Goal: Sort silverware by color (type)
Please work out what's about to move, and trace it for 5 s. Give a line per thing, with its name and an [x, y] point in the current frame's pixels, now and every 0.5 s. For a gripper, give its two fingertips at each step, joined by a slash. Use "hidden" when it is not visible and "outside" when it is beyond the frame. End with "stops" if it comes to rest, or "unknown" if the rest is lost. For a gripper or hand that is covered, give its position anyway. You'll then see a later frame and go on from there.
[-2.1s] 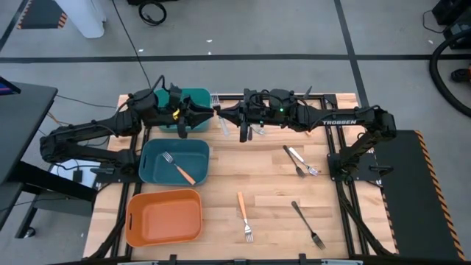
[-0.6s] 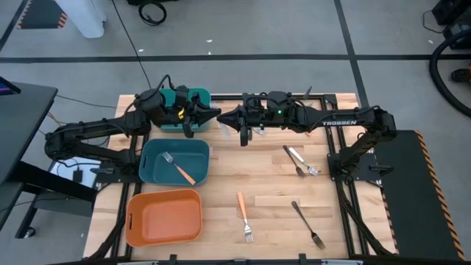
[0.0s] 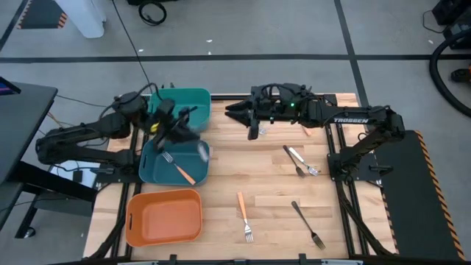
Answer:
white-handled fork: [199, 141] [166, 184] [154, 203] [167, 206] [180, 216] [177, 224] stops
robot's left gripper: [198, 140]/[198, 140] [172, 187]/[172, 187] [165, 208]/[165, 208] [177, 205]/[177, 206] [178, 204]/[178, 207] [187, 197]/[187, 200] [197, 162]/[197, 164] [210, 135]/[210, 138] [212, 131]/[212, 134] [212, 124]/[212, 127] [210, 122]/[211, 126]
robot's right gripper: [226, 113]/[226, 108] [230, 107]/[231, 103] [233, 101]/[234, 98] [233, 100]/[235, 97] [233, 101]/[235, 97] [238, 99]/[240, 94] [261, 100]/[264, 97] [274, 97]/[278, 93] [279, 105]/[282, 103] [258, 111]/[261, 109] [281, 146]/[285, 143]

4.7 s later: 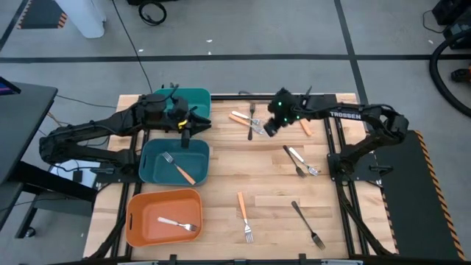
white-handled fork: [304, 161] [304, 161] [304, 161] [304, 161] [304, 161] [305, 159] [279, 135] [253, 112] [247, 111] [245, 110] [244, 108]
robot's left gripper: [211, 122]/[211, 126] [210, 118]/[211, 122] [210, 116]/[211, 119] [210, 114]/[211, 117] [209, 113]/[211, 116] [209, 112]/[211, 115] [213, 107]/[215, 109] [221, 104]/[222, 105] [227, 104]/[229, 106] [234, 105]/[236, 106] [235, 103]/[237, 104]
robot's right gripper: [267, 128]/[270, 126] [288, 151]/[292, 147] [301, 163]/[304, 160] [301, 162]/[304, 159] [302, 161]/[304, 160] [302, 156]/[303, 155] [275, 131]/[276, 130] [251, 108]/[253, 107] [245, 110]/[247, 108] [242, 109]/[243, 108] [242, 107]/[244, 106]

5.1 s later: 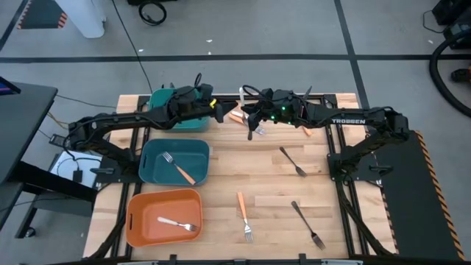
white-handled fork: [244, 108] [243, 109] [242, 110] [241, 110] [217, 110] [174, 167] [175, 187] [177, 207] stops
robot's left gripper: [236, 102]/[237, 103] [242, 101]/[244, 102] [244, 97]/[246, 99] [244, 99]/[245, 100] [220, 102]/[221, 103] [185, 159]/[185, 160] [173, 194]/[172, 197] [179, 201]/[179, 205] [183, 192]/[183, 196] [195, 156]/[197, 159] [217, 112]/[219, 114]
robot's right gripper: [242, 107]/[244, 106] [242, 108]/[243, 107] [242, 110]/[243, 109] [241, 111]/[242, 109] [237, 112]/[239, 110] [243, 96]/[245, 94] [247, 89]/[249, 87] [246, 91]/[247, 89] [246, 92]/[247, 89] [255, 98]/[258, 95] [242, 112]/[244, 108]

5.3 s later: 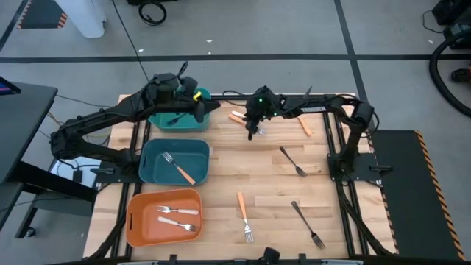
robot's left gripper: [219, 104]/[220, 105] [219, 104]/[220, 106] [230, 104]/[232, 106] [240, 104]/[242, 108] [246, 114]/[248, 118] [240, 120]/[241, 124] [237, 122]/[237, 126] [235, 120]/[235, 124] [229, 109]/[230, 114] [220, 105]/[220, 110] [216, 108]/[216, 113]
robot's right gripper: [242, 120]/[244, 116] [245, 127]/[247, 123] [255, 108]/[257, 103] [263, 97]/[266, 94] [263, 97]/[266, 94] [264, 98]/[267, 95] [264, 98]/[267, 95] [262, 102]/[265, 99] [263, 129]/[267, 127] [263, 133]/[267, 132] [265, 132]/[269, 133]

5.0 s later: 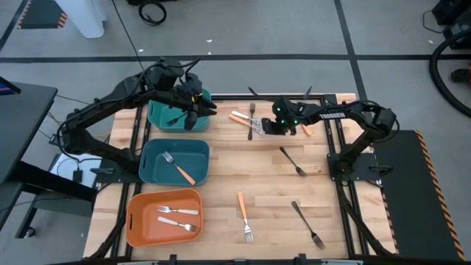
orange-handled fork: [247, 124] [247, 124] [247, 124] [247, 124] [246, 124] [245, 123] [248, 111] [252, 96] [256, 81] [251, 84] [250, 86]
robot's left gripper: [216, 108]/[216, 113] [216, 108]/[216, 113] [216, 107]/[216, 112] [216, 107]/[216, 112] [216, 107]/[216, 112] [216, 107]/[216, 112] [216, 106]/[216, 111] [218, 98]/[219, 103] [229, 86]/[232, 89] [245, 80]/[248, 83] [245, 75]/[248, 78]
robot's right gripper: [265, 132]/[269, 133] [265, 131]/[269, 133] [262, 131]/[266, 132] [261, 132]/[264, 134] [262, 132]/[264, 134] [260, 132]/[261, 132] [256, 134]/[256, 134] [261, 116]/[261, 116] [274, 98]/[274, 98] [268, 104]/[268, 104] [266, 107]/[266, 107]

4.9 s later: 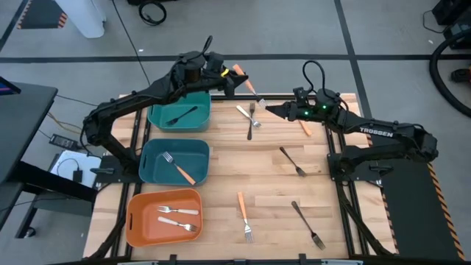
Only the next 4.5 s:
orange-handled fork: [250, 86] [252, 88] [230, 97] [206, 115] [181, 155] [180, 159] [180, 162] stops
robot's left gripper: [245, 75]/[248, 77] [247, 76]/[248, 77] [246, 79]/[247, 81] [212, 120]/[212, 122] [173, 151]/[173, 154] [169, 154]/[169, 157] [178, 150]/[178, 154] [201, 133]/[203, 138] [223, 125]/[224, 130] [224, 124]/[225, 129]
robot's right gripper: [266, 107]/[266, 107] [266, 107]/[266, 107] [266, 107]/[266, 107] [273, 110]/[272, 108] [271, 109]/[270, 108] [269, 114]/[268, 114] [269, 109]/[269, 108] [271, 103]/[272, 102] [274, 113]/[276, 112] [289, 129]/[292, 128]

